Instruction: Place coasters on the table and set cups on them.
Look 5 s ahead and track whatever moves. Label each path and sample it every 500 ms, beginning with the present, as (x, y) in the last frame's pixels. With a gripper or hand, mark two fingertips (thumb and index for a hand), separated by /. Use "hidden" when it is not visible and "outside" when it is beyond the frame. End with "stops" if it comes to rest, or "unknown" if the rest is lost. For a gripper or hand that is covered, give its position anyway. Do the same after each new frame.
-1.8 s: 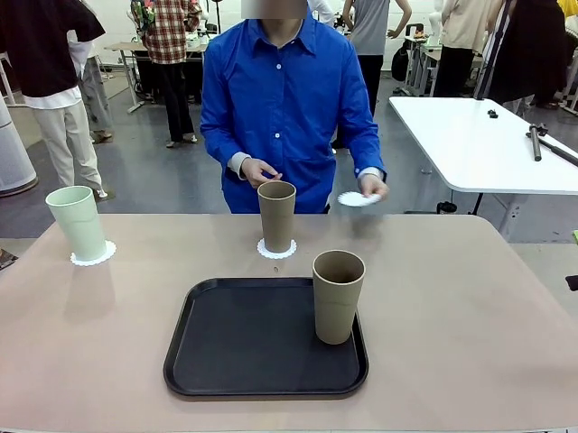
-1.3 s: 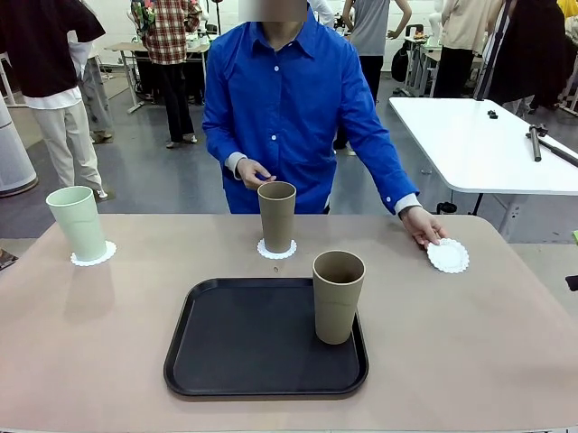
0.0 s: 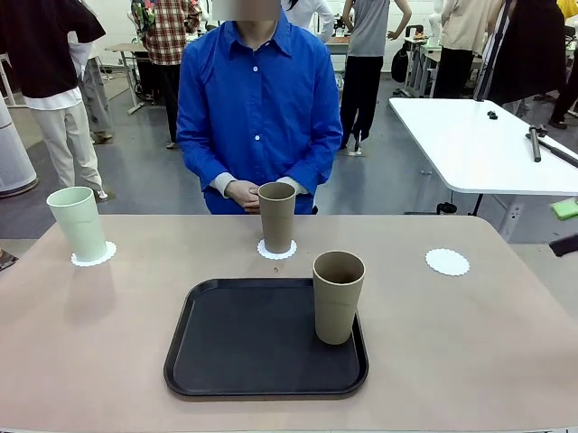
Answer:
hand on the left: (262, 189)/(264, 198) (260, 189)/(264, 200) (261, 191)/(264, 203) (266, 187)/(269, 199) (265, 198)/(267, 210) stops
hand on the right: (255, 190)/(247, 204) (251, 191)/(244, 205) (253, 192)/(246, 208) (261, 180)/(252, 209) (266, 198)/(256, 211) stops
robot's right gripper: (554, 248)/(553, 213) (529, 214)/(520, 221) (466, 227)/(458, 250) (465, 224)/(457, 246) (446, 210)/(442, 228) (415, 222)/(428, 247) (415, 240)/(434, 269) (414, 240)/(434, 270) (398, 260)/(409, 291) (388, 280)/(398, 307) (387, 282)/(397, 308)

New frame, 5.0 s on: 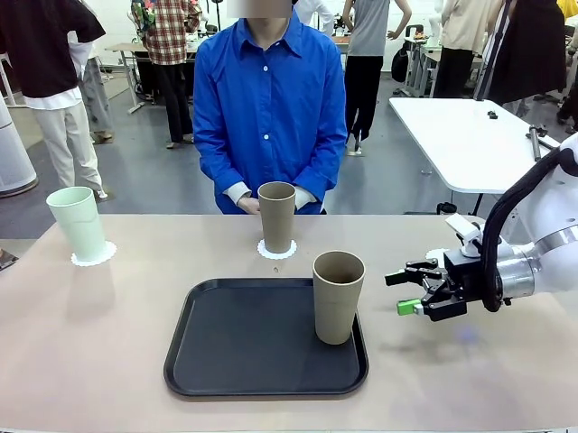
robot's right gripper: (387, 282)/(397, 308) (382, 278)/(390, 303) (364, 277)/(368, 302) (353, 292)/(361, 319) (347, 300)/(359, 329) (344, 298)/(356, 328) (338, 292)/(349, 320) (329, 296)/(341, 324) (325, 297)/(336, 325) (316, 309)/(323, 326) (315, 304)/(325, 328)

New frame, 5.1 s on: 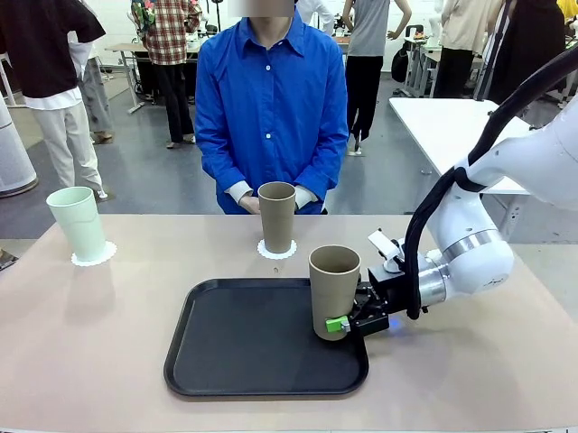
brown cup: (333, 291) (346, 245) (361, 189) (368, 189) (409, 180) (449, 171) (482, 165) (482, 166) (482, 178) (483, 200) (479, 207)
robot's right gripper: (315, 303)/(325, 326) (327, 252)/(335, 276) (340, 208)/(345, 228) (340, 211)/(345, 230) (384, 182)/(387, 197) (439, 173)/(441, 185) (460, 179)/(462, 190) (460, 180)/(462, 191) (455, 187)/(462, 200) (456, 218)/(467, 234) (448, 229)/(459, 244)

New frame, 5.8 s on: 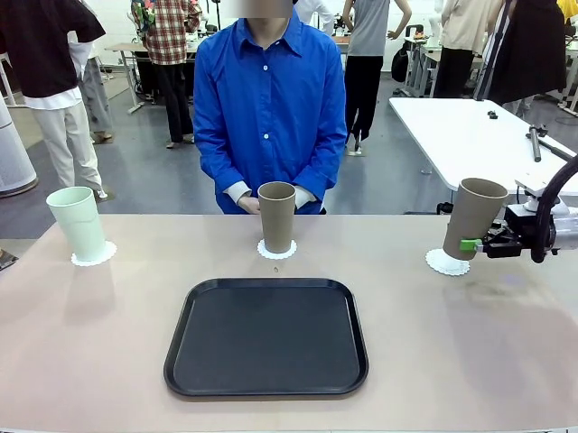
brown cup: (473, 218) (467, 224) (458, 226) (457, 228) (457, 229) (457, 230) stops
robot's right gripper: (448, 229)/(459, 245) (444, 233)/(454, 250) (437, 235)/(446, 252) (437, 237)/(445, 252) (436, 238)/(445, 252) (436, 240)/(446, 254) (437, 242)/(447, 256) (438, 240)/(451, 256) (439, 241)/(453, 258) (443, 240)/(457, 257) (451, 238)/(465, 255)

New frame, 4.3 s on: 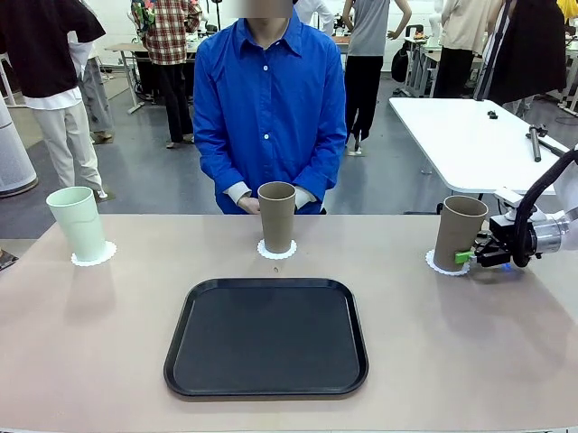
robot's right gripper: (441, 241)/(455, 258) (447, 239)/(461, 255) (458, 238)/(473, 254) (471, 233)/(484, 247) (499, 230)/(501, 238) (517, 223)/(507, 228) (517, 206)/(494, 214) (516, 204)/(490, 212) (515, 204)/(490, 211) (515, 204)/(490, 211) (562, 222)/(528, 228)

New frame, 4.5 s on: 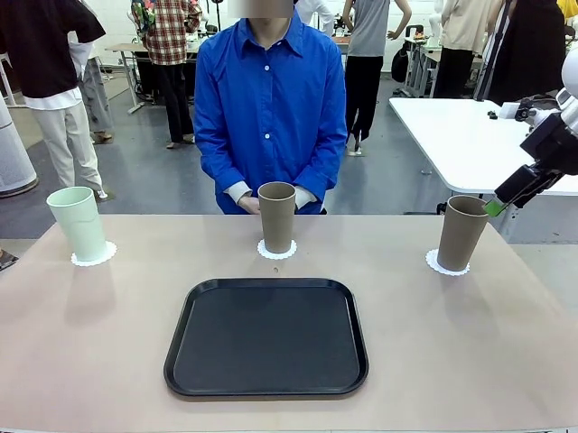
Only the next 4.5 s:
robot's right gripper: (515, 204)/(490, 211) (562, 222)/(528, 228) outside/(545, 241) outside outside outside outside stops

